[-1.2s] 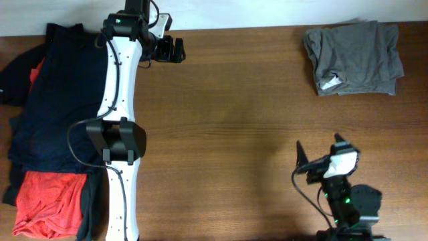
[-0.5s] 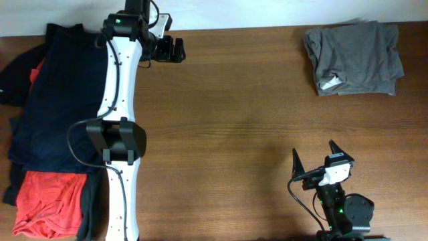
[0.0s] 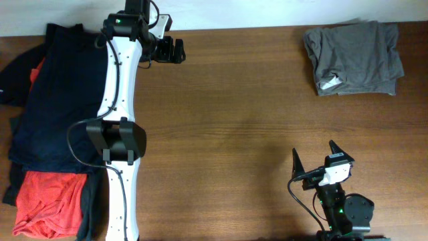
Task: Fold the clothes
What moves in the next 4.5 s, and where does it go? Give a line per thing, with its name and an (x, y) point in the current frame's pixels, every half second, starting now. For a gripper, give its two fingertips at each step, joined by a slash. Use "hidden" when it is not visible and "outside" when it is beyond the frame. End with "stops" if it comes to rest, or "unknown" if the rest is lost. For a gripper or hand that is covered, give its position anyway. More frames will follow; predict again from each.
robot's left gripper: (158, 56)/(185, 57) outside (139, 33)/(175, 46) (131, 114)/(166, 125) (117, 144)/(153, 149) (109, 154)/(146, 157) stops

